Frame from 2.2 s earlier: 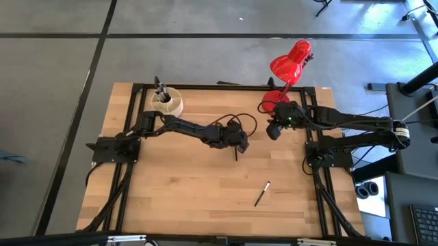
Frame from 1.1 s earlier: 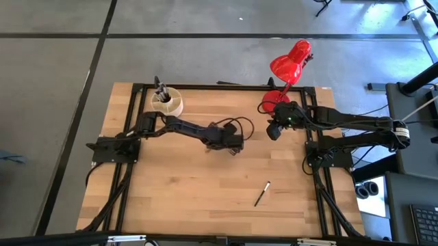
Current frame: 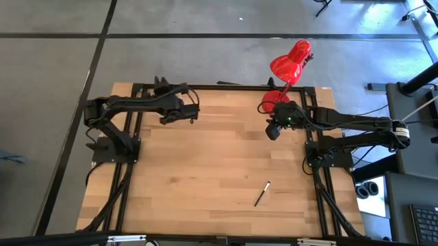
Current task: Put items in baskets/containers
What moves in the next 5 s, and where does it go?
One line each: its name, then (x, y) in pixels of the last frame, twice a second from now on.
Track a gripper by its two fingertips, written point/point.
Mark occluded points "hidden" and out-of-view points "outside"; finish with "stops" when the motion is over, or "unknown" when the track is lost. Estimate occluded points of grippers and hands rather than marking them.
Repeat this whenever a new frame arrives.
robot's left gripper: (163, 77)/(163, 77) (157, 76)/(157, 76) (157, 76)/(157, 76) (161, 79)/(161, 79) (160, 81)/(163, 80) (185, 95)/(189, 96) (232, 135)/(236, 139) (261, 163)/(263, 168) (269, 176)/(271, 181) (268, 183)/(269, 188) (261, 184)/(262, 190)
robot's right gripper: (267, 120)/(270, 117) (267, 120)/(270, 116) (266, 120)/(269, 116) (266, 120)/(269, 116) (266, 120)/(269, 116) (266, 120)/(269, 116) (274, 126)/(278, 122) (289, 136)/(293, 133) (290, 146)/(294, 143) stops

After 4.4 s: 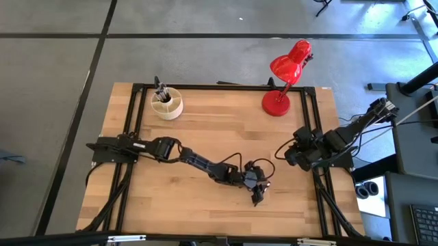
black and white pen: (262, 194) hidden hidden hidden (230, 176) (230, 176) hidden hidden hidden hidden hidden
robot's left gripper: (267, 182)/(269, 188) (263, 184)/(264, 190) (254, 179)/(255, 185) (243, 169)/(244, 175) (243, 172)/(244, 178) (241, 169)/(242, 175) (243, 167)/(244, 168) (242, 136)/(242, 137) (215, 113)/(215, 113) (181, 102)/(181, 102) (154, 83)/(155, 83)

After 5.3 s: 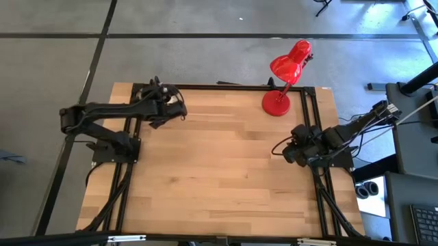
robot's left gripper: (152, 80)/(152, 80) (151, 78)/(151, 78) (152, 79)/(154, 78) (154, 81)/(158, 80) (191, 110)/(193, 112) (213, 133)/(213, 134) (195, 127)/(195, 127) (179, 128)/(179, 128) (174, 133)/(174, 133) (172, 134)/(172, 134) (170, 138)/(170, 138)
robot's right gripper: (288, 144)/(292, 140) (287, 143)/(291, 139) (287, 143)/(291, 139) (287, 142)/(291, 139) (268, 137)/(272, 133) (225, 151)/(226, 144) (238, 143)/(238, 139) (253, 141)/(253, 141) (268, 142)/(268, 142) (274, 145)/(273, 145) (274, 147)/(274, 147)

